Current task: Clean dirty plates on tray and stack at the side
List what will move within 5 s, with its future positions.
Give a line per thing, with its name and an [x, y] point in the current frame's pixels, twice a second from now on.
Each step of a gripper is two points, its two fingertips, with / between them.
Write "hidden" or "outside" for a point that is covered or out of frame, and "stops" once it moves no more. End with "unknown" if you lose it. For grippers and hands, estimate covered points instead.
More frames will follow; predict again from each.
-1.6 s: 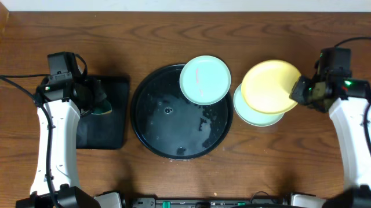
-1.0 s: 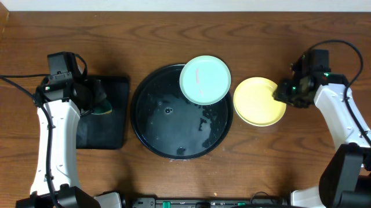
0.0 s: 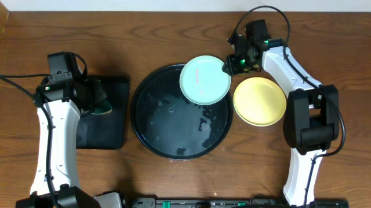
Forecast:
mint green plate: [205, 80] [202, 85] [192, 93] [185, 104] [184, 109] stops
green and yellow sponge: [101, 101] [101, 101] [101, 101] [103, 101] [115, 101] [134, 102] [157, 104] [173, 110] [171, 106] [179, 111] [169, 106]
robot's left gripper: [96, 97]/[97, 96] [96, 97]/[97, 96] [96, 97]/[97, 96] [96, 97]/[98, 96] [109, 95]/[111, 94] [133, 97]/[134, 96] [158, 100]/[159, 99] [173, 109]/[174, 109] [176, 106]/[177, 106] [178, 111]/[180, 111] [174, 97]/[176, 97]
robot's right gripper: [224, 69]/[230, 68] [226, 73]/[226, 73] [215, 86]/[215, 86] [207, 98]/[207, 98] [207, 105]/[207, 105] [205, 106]/[205, 106] stops

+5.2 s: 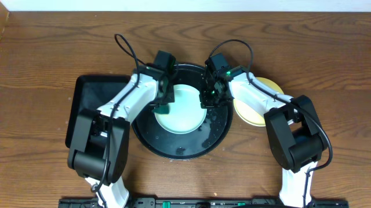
mint green plate: [180, 109] [181, 109] [186, 104] [193, 95] [196, 88] [198, 82] [197, 98] [252, 82] [257, 96] [259, 101] [260, 101]
green and yellow sponge: [162, 102] [136, 97] [113, 94] [109, 96] [109, 98] [109, 100] [108, 99] [106, 98] [102, 97] [101, 101] [105, 106]
robot's left gripper: [161, 101]/[163, 101] [142, 90]/[144, 90] [109, 89]/[110, 88] [106, 92]/[107, 91] [106, 95]/[107, 95] [106, 95]/[107, 95] [106, 94]/[107, 93] [103, 93]/[104, 93] [100, 92]/[102, 92] [97, 100]/[105, 99] [86, 99]/[108, 95]
robot's right gripper: [204, 105]/[204, 105] [204, 105]/[204, 105] [209, 98]/[209, 98] [221, 89]/[221, 89] [216, 91]/[216, 91] [216, 83]/[216, 83] [218, 89]/[218, 89] [280, 86]/[280, 86] [276, 99]/[288, 103] [270, 85]/[298, 92] [280, 71]/[312, 79]

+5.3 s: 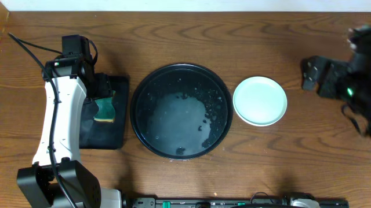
robot's left gripper: [83, 96]/[105, 91] [83, 96]/[105, 91] [82, 96]/[105, 91] [82, 96]/[105, 92] [82, 96]/[105, 91] [67, 92]/[99, 86] [75, 102]/[108, 93] [89, 122]/[120, 116] stops
robot's right gripper: [301, 60]/[340, 68] [324, 87]/[370, 93] [290, 97]/[325, 97] [274, 117]/[305, 117] stops

